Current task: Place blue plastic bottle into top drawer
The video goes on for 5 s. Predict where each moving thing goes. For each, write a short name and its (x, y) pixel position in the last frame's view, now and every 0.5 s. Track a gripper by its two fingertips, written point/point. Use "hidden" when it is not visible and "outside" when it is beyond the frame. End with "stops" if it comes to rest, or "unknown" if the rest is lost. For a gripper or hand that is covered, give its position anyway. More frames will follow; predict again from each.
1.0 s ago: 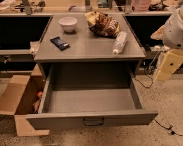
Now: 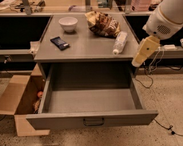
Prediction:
clear plastic bottle with blue label: (120, 42) (120, 42) (120, 42) (120, 42) (120, 42) (120, 43) (120, 43) (120, 41) (118, 34) (117, 34) (115, 39)
robot gripper: (135, 64)/(144, 29) (119, 54)/(138, 28) (115, 50)/(137, 29) (114, 45)/(138, 31) (111, 41)/(137, 34) (110, 40)/(135, 36) (113, 42)/(130, 39) (114, 41)/(125, 37) (112, 33)/(120, 29) (111, 33)/(119, 28) (110, 40)/(117, 34)

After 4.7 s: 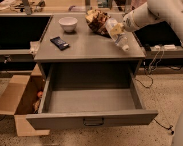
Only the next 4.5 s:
clear plastic bottle with blue label: (116, 33) (115, 42) (114, 55) (113, 70) (113, 75) (110, 85) (108, 90) (107, 94) (106, 97) (106, 97)
robot gripper: (111, 33)/(119, 28) (109, 43)/(116, 37) (109, 58)/(113, 49) (108, 74)/(111, 63) (109, 79)/(111, 68) (106, 90)/(106, 79) (105, 95)/(103, 84) (104, 98)/(102, 87) (104, 102)/(101, 91) (105, 104)/(101, 89)

